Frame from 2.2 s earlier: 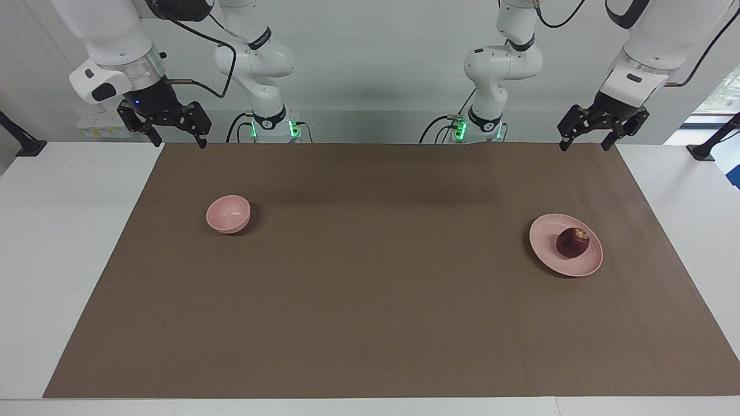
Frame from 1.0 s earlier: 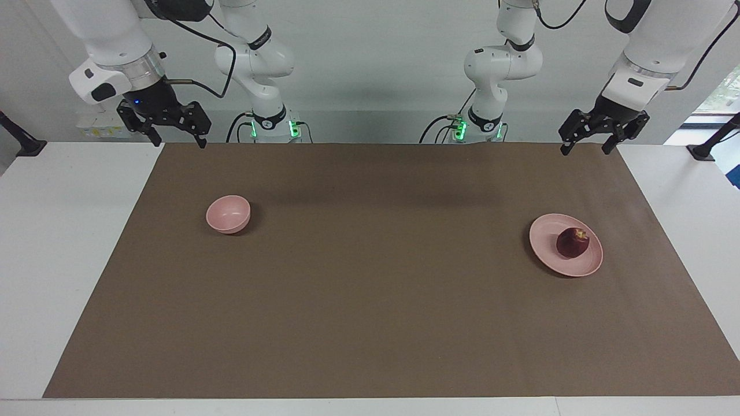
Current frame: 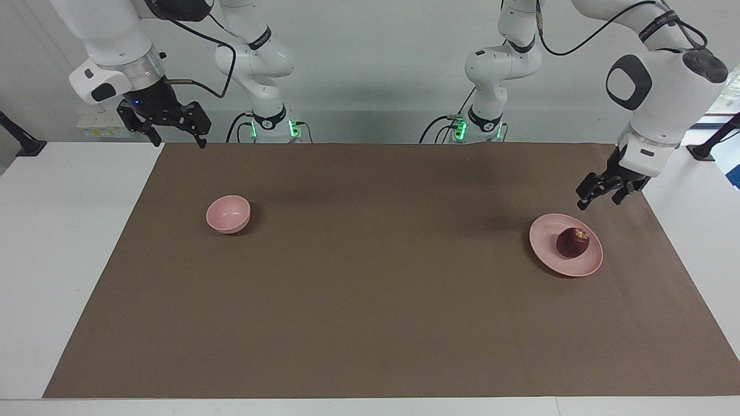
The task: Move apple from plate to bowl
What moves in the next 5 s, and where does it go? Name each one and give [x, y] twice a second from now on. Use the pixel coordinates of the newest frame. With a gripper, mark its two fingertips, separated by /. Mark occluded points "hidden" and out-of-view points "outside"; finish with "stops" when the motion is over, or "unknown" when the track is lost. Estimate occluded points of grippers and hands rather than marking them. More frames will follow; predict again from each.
dark red apple: [572, 243] [572, 243] [572, 243] [572, 243] [571, 244] [573, 243] [572, 232] [550, 212] [534, 192] [505, 170] [476, 157]
robot's left gripper: [583, 208]/[615, 202] [572, 239]/[601, 232] [563, 247]/[590, 241] [559, 248]/[584, 241] [560, 248]/[580, 243] [563, 250]/[583, 246] [562, 235]/[581, 233] [539, 211]/[551, 216] [529, 189]/[534, 200] [504, 159]/[505, 176] [468, 145]/[471, 164]
robot's right gripper: [160, 143]/[202, 145] [160, 143]/[203, 145] [161, 144]/[203, 145] [161, 143]/[203, 145] [162, 143]/[204, 145] [166, 144]/[208, 145] [198, 146]/[234, 146] [239, 146]/[270, 146] [283, 149]/[309, 154] [322, 143]/[343, 155] [353, 136]/[366, 154]

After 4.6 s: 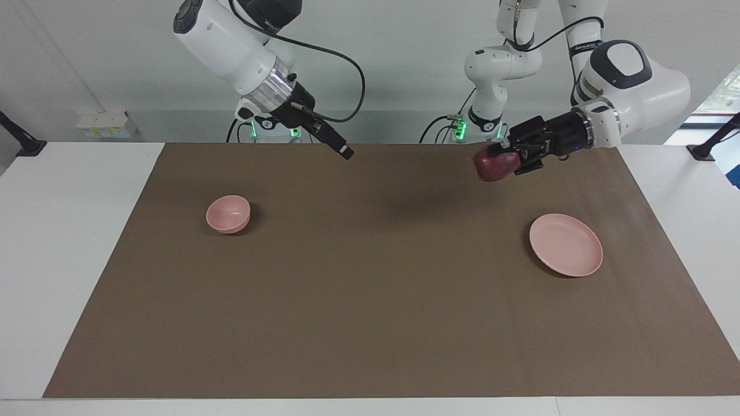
dark red apple: [495, 163] [469, 154] [447, 147] [436, 142] [434, 140] [435, 139] [437, 139] [435, 140] [416, 152] [373, 163] [325, 171]
robot's left gripper: [491, 154]/[493, 171] [462, 142]/[466, 161] [437, 136]/[442, 157] [430, 132]/[436, 153] [425, 128]/[431, 149] [426, 128]/[432, 149] [428, 127]/[434, 148] [432, 118]/[440, 145] [450, 124]/[469, 144] [484, 150]/[513, 157] [523, 155]/[558, 157]
robot's right gripper: [331, 141]/[350, 155] [363, 132]/[374, 153] [392, 132]/[399, 156] [409, 135]/[418, 159] [418, 129]/[425, 155] [424, 131]/[431, 152] [426, 130]/[432, 150] [427, 130]/[433, 150] [404, 150]/[417, 163] [370, 165]/[390, 174] [307, 168]/[333, 174]

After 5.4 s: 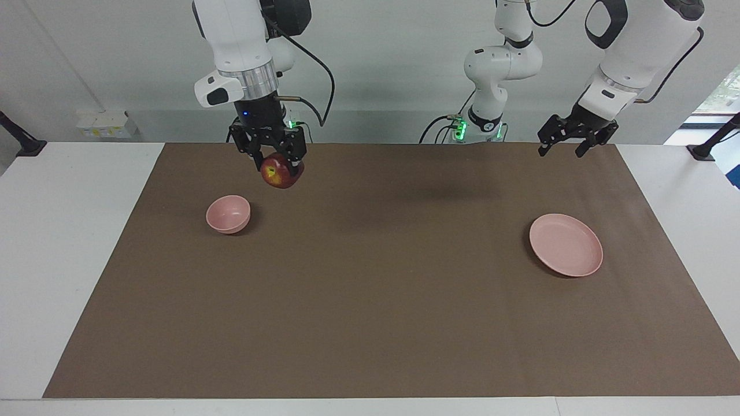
dark red apple: [281, 170] [243, 176] [214, 187] [216, 201] [222, 213] [227, 216] stops
robot's left gripper: [543, 154]/[578, 154] [566, 135]/[604, 135] [574, 140]/[613, 138] stops
robot's right gripper: [264, 169]/[294, 174] [226, 173]/[258, 180] [197, 184]/[227, 191] [200, 199]/[226, 206] [209, 210]/[232, 217] [210, 216]/[235, 224] [198, 194]/[229, 204] [181, 177]/[217, 184] [168, 152]/[208, 157] stops

